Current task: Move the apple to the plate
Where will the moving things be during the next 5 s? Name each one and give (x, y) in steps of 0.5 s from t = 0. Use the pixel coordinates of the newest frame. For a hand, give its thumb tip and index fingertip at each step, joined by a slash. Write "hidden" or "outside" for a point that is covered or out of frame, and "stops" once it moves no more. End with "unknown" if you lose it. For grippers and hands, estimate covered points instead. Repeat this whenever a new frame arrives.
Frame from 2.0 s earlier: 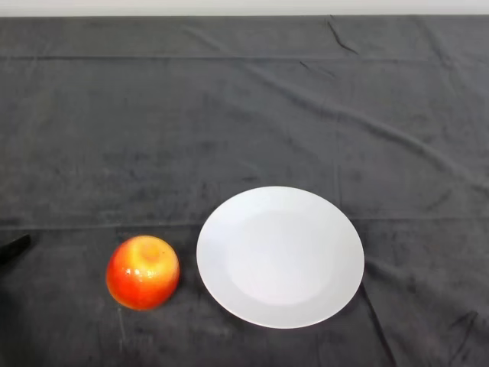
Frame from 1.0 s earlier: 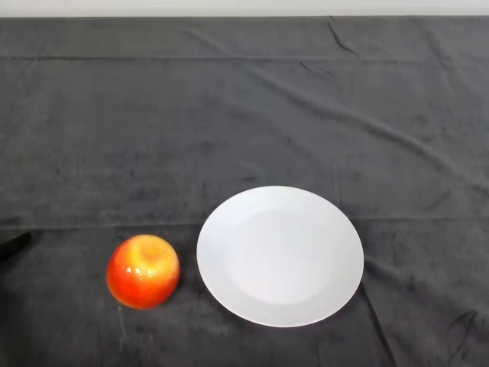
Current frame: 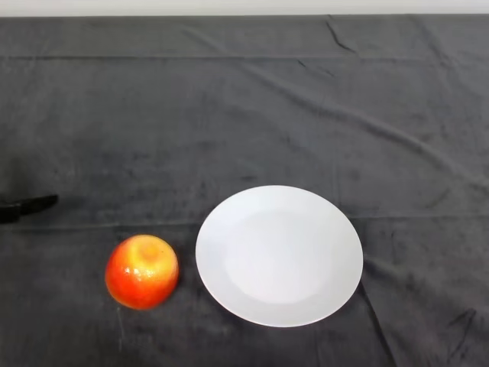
red-yellow apple: (143, 272) (143, 272) (143, 272) (143, 272) (149, 276) (151, 268) (138, 244) (182, 209) (239, 216) (261, 231) (273, 235)
black robot hand: (57, 199)/(0, 73) (75, 191)/(0, 42) (87, 279)/(62, 115) (120, 313)/(120, 151) (164, 347)/(184, 190) (168, 306)/(199, 245) (158, 281)/(182, 223) (208, 245)/(225, 183) (263, 255)/(287, 193) (283, 268)/(306, 210) (293, 278)/(319, 193)

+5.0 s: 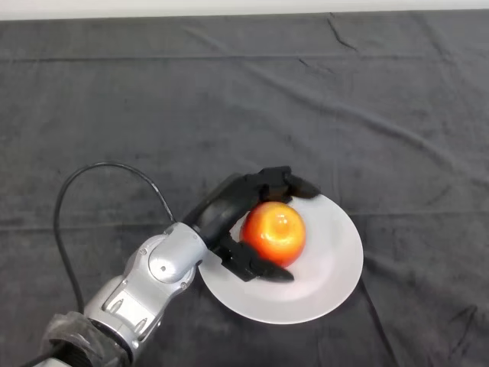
black robot hand: (293, 278)/(319, 193) (277, 298)/(293, 153) (201, 205)/(176, 56) (163, 144)/(75, 0) (86, 70)/(0, 0) outside outside outside outside outside outside

